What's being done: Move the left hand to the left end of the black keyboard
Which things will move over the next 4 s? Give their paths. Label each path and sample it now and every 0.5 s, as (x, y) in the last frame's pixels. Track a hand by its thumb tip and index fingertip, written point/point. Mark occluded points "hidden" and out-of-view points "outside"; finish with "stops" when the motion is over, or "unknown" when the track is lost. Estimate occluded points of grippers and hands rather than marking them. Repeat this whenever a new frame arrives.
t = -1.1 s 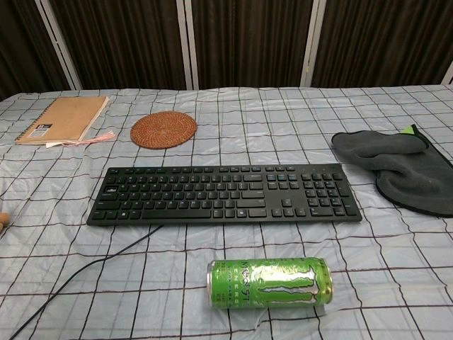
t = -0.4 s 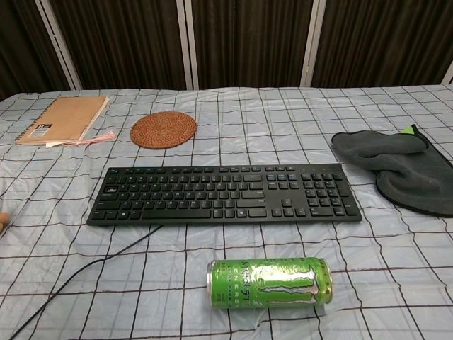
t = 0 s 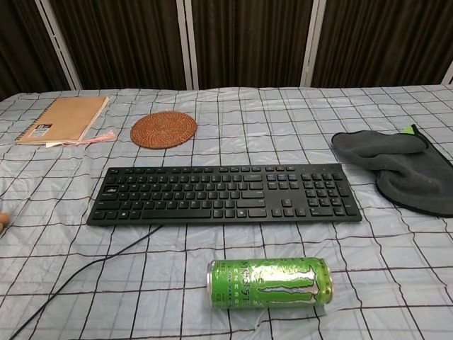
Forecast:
left robot hand: outside outside (6, 141)/(25, 113) (37, 168)/(80, 145) (65, 182)/(103, 162) (77, 187)/(114, 167) (84, 191)/(119, 170) (84, 192)/(120, 169) (86, 186)/(122, 164)

